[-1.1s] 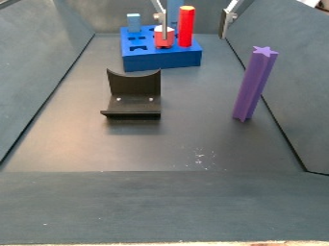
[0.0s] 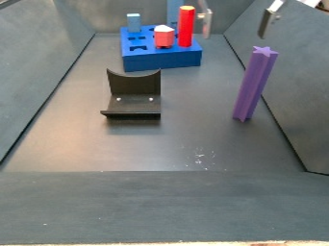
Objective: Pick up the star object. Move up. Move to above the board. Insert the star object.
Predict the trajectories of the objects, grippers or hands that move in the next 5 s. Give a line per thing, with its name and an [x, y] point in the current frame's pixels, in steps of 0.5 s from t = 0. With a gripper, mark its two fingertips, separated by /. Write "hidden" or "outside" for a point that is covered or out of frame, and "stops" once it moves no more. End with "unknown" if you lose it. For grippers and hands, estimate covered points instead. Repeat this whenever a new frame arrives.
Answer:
purple star peg: [254, 84] [254, 84] [254, 84] [254, 84] [253, 84] [247, 81] [248, 79] [251, 70] [251, 47] [245, 24] [241, 8]
gripper: [210, 37]/[258, 37] [232, 39]/[279, 39] [243, 50]/[288, 50] [234, 69]/[277, 69] [240, 74]/[266, 74] [241, 72]/[260, 72] [242, 73]/[261, 73] [244, 60]/[264, 60] [244, 34]/[264, 35] outside/[259, 1] outside

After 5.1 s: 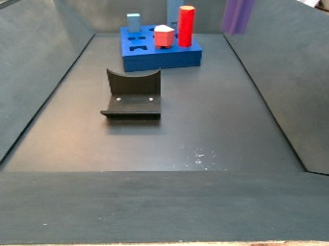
purple star peg: [241, 5] hidden hidden hidden [179, 1] [175, 6] [175, 13] [176, 15] [177, 15] [178, 16] [177, 20]
gripper: outside outside outside outside outside outside outside outside outside outside [171, 6]/[183, 6]

